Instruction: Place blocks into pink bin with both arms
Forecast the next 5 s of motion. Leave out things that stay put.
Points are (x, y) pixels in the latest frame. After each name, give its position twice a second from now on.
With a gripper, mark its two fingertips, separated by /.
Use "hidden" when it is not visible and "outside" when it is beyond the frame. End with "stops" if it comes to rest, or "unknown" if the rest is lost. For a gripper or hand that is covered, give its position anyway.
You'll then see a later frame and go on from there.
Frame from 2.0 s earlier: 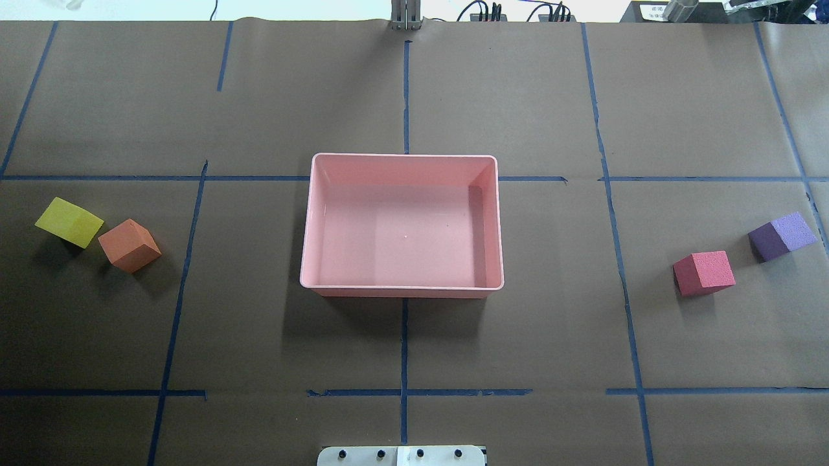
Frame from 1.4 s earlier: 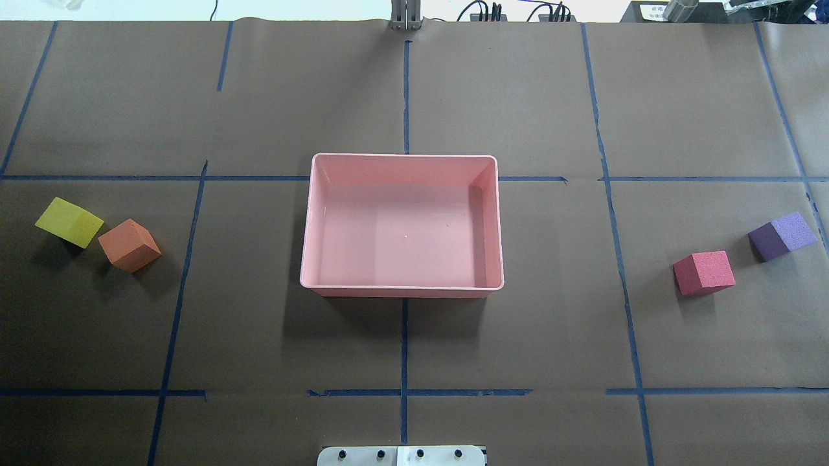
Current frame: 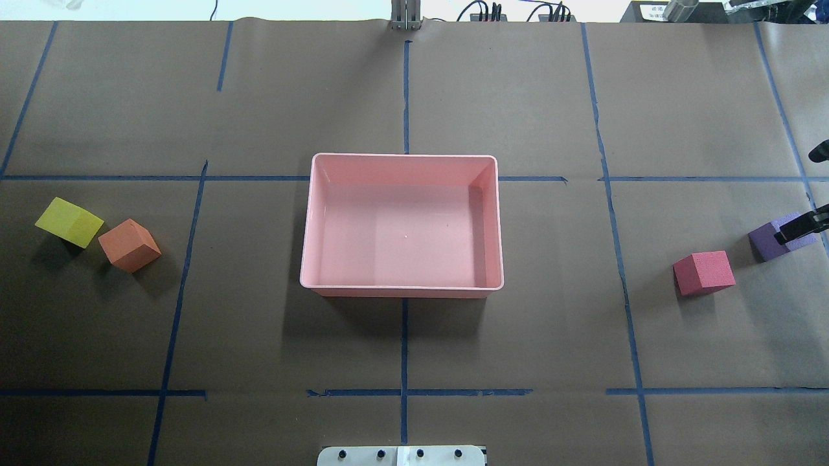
purple block: (782, 237) (784, 237) (739, 226) (668, 209) (598, 193) (478, 220) (404, 244) (399, 233) stops
robot's left gripper: outside outside outside outside outside outside outside outside/(4, 216) (8, 212)/(50, 225) (33, 215)/(75, 229) (48, 219)/(88, 233)
robot's right gripper: (777, 240)/(817, 226) (764, 244)/(803, 228) (754, 232)/(779, 222) (714, 198)/(744, 191) (589, 185)/(624, 186) (455, 210)/(490, 218) (393, 231)/(432, 243) (390, 211)/(442, 227) (413, 207)/(466, 224) (420, 210)/(473, 226) (425, 211)/(478, 227)

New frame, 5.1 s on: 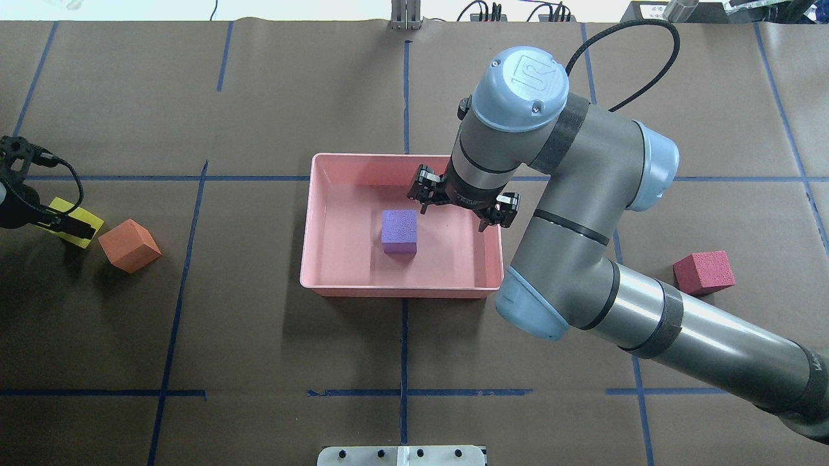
yellow block: (69, 223) (75, 207) (86, 161) (107, 129) (169, 136) (291, 190) (345, 228) (348, 267) stops
robot's left gripper: (49, 220)/(89, 234) (69, 220)/(95, 229) (79, 166)/(105, 175) (102, 129)/(131, 135) (186, 150)/(218, 151) (283, 199)/(317, 196) (322, 224)/(371, 219) (323, 228)/(378, 224) (323, 229)/(377, 225) (321, 230)/(376, 226) (319, 234)/(372, 231)
robot's right gripper: (425, 211)/(478, 227) (426, 208)/(479, 224) (432, 205)/(486, 220) (486, 214)/(541, 220) (565, 220)/(619, 214) (651, 220)/(702, 207) (694, 243)/(742, 229) (702, 248)/(751, 240) (690, 259)/(737, 252) (685, 280)/(731, 271) (680, 286)/(711, 279)

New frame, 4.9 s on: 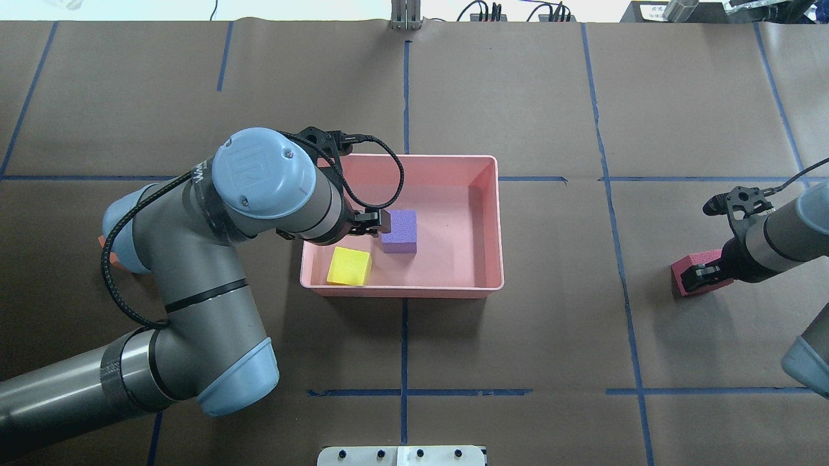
red block: (701, 273) (662, 251) (590, 216) (528, 214) (478, 227) (436, 248) stops
orange block: (129, 246) hidden (129, 246) (129, 246) (129, 246) (129, 246) (129, 246) (129, 246) (129, 246) (137, 236) (150, 218)
robot's left gripper: (319, 234)/(373, 230) (302, 237)/(356, 239) (245, 227)/(295, 245) (166, 211)/(210, 235) (116, 203)/(155, 232) (114, 206)/(145, 239) (115, 218)/(142, 251) (114, 229)/(139, 260) (114, 231)/(140, 262) (124, 238)/(142, 258) (137, 217)/(155, 235)
robot's right gripper: (683, 287)/(716, 280) (648, 269)/(677, 263) (573, 230)/(605, 230) (491, 220)/(526, 224) (422, 233)/(464, 241) (417, 236)/(469, 245) (422, 238)/(475, 247) (428, 240)/(480, 249) (430, 241)/(482, 250) (434, 242)/(485, 252) (437, 244)/(489, 253)

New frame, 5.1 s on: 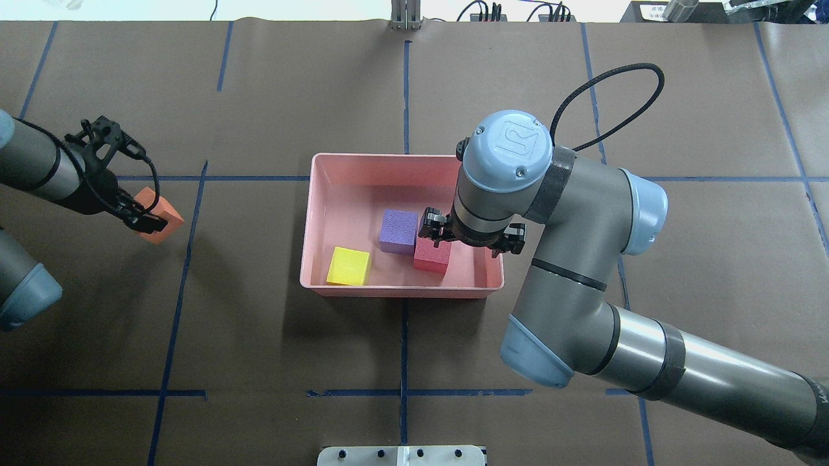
orange block: (152, 215) (203, 182) (281, 198) (345, 222) (366, 196) stops
robot's left gripper: (142, 212)/(161, 228) (197, 177)/(225, 186) (288, 203)/(320, 205) (290, 212)/(347, 212) (212, 193)/(266, 205) (68, 151)/(114, 176) outside outside outside outside outside
robot's right gripper: (438, 244)/(490, 253) (445, 236)/(498, 244) (455, 234)/(508, 241) (457, 235)/(511, 241) (484, 221)/(539, 224) (598, 198)/(651, 194) (787, 197)/outside outside outside stops

